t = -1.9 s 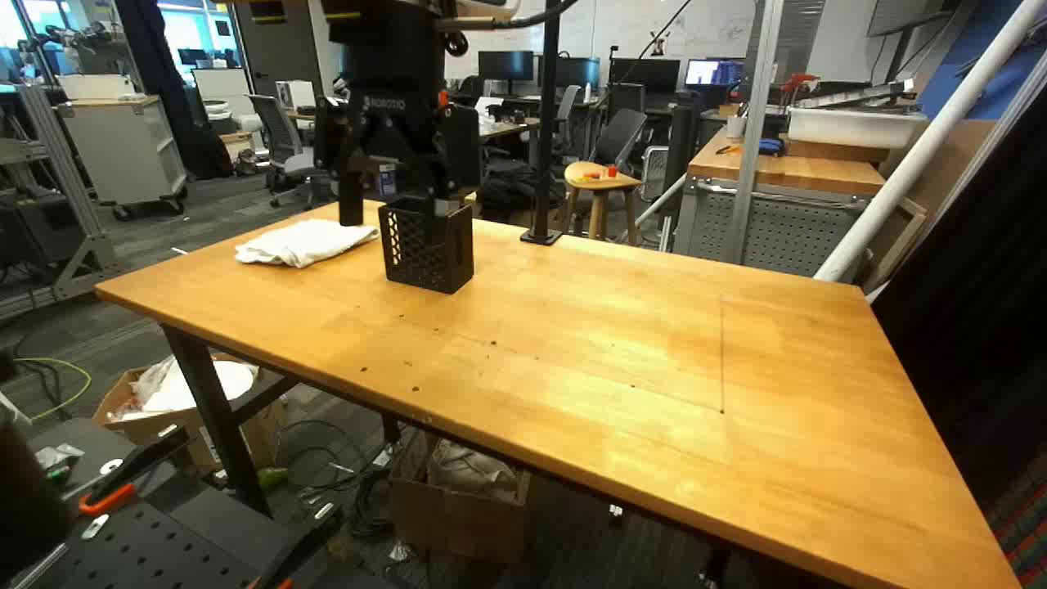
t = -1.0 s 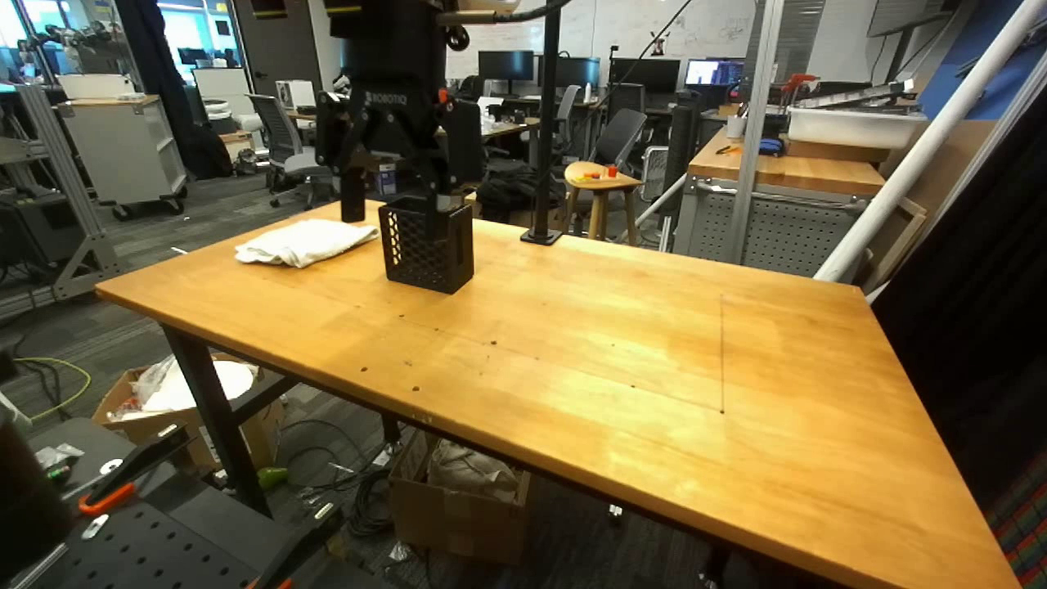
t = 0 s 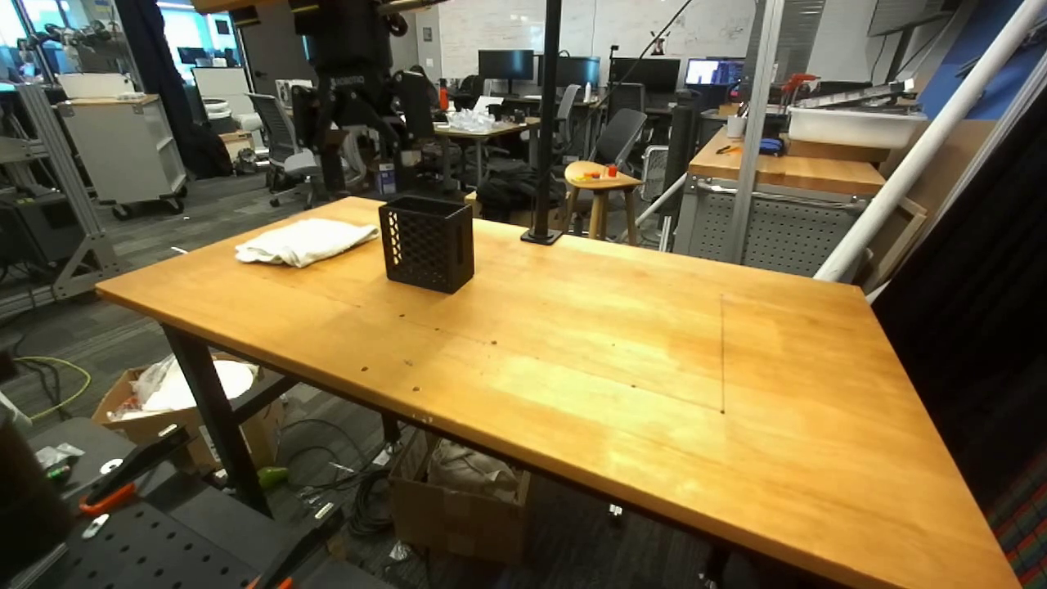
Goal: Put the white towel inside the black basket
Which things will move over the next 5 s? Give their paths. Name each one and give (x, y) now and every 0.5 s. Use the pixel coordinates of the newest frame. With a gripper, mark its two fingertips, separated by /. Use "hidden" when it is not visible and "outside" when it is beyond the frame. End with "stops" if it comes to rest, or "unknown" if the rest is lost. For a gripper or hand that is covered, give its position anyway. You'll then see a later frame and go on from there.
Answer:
white towel: (304, 242) (304, 242) (304, 242) (304, 242) (304, 242) (304, 242) (304, 243) (304, 245) (316, 245) (340, 215) (375, 175)
gripper: (407, 190)/(341, 192) (399, 151)/(348, 154) (379, 145)/(334, 145) (342, 156)/(301, 155) (334, 190)/(295, 187) (323, 223)/(286, 216) (328, 244)/(291, 237) (325, 258)/(296, 253) (325, 256)/(318, 255) (348, 224)/(347, 224) (376, 168)/(375, 168)

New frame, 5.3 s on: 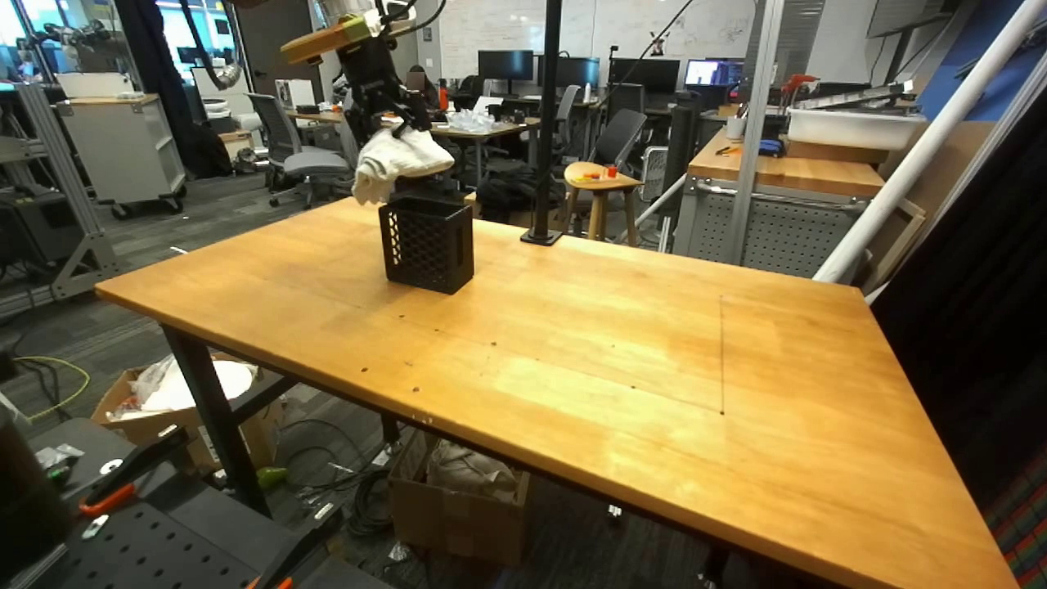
white towel: (398, 159) (413, 180) (426, 199) (418, 208) (417, 211) (419, 211) (425, 211) stops
gripper: (403, 159)/(403, 159) (438, 174)/(437, 174) (428, 203)/(428, 203) (412, 217)/(411, 217) (412, 227)/(411, 227) (415, 228)/(408, 227) (435, 207)/(399, 206) (439, 195)/(408, 198) (433, 188)/(426, 189) (431, 190)/(424, 191) (430, 202)/(423, 203)

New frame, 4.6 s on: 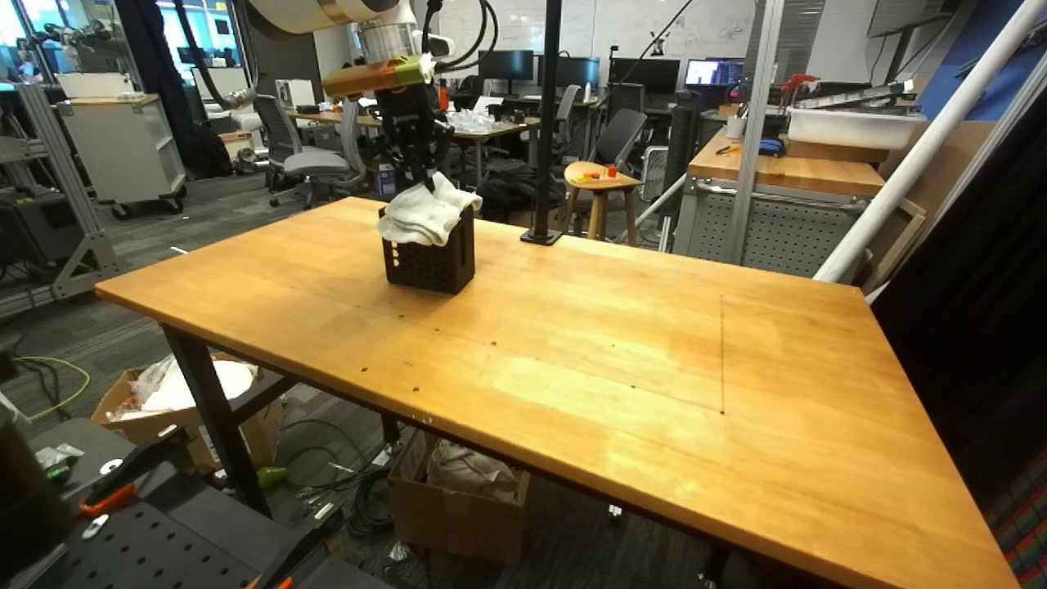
white towel: (427, 209) (426, 218) (425, 227) (425, 232) (430, 229) (434, 225) (432, 218) (428, 218) (425, 225) stops
gripper: (431, 192)/(424, 192) (430, 205)/(423, 205) (426, 223)/(420, 223) (420, 247)/(414, 246) (422, 248)/(415, 247) (433, 236)/(426, 235) (431, 230)/(424, 230) (426, 232)/(419, 232) (432, 231)/(410, 231) (446, 223)/(398, 223) (467, 179)/(415, 188)

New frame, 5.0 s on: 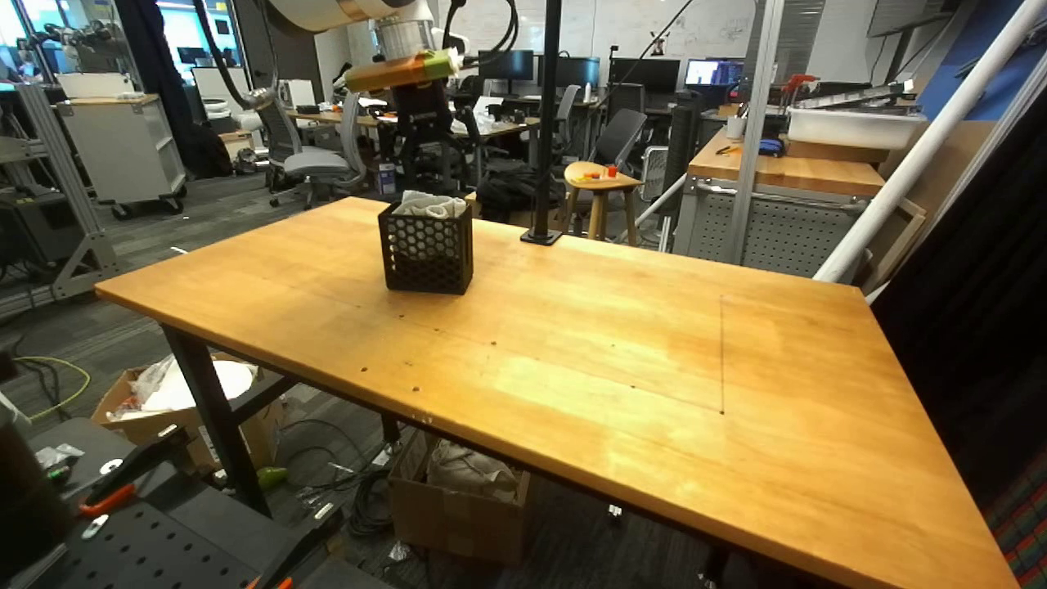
white towel: (429, 227) (429, 227) (429, 227) (429, 227) (427, 229) (426, 234) (417, 249) stops
gripper: (467, 179)/(415, 188) (462, 171)/(432, 177) (450, 189)/(449, 190) (453, 200)/(452, 200) (448, 208)/(447, 208) (444, 218)/(443, 218) (427, 250)/(425, 250) (424, 252)/(423, 252) (441, 227)/(440, 227) (470, 196)/(468, 196) (484, 191)/(468, 194)

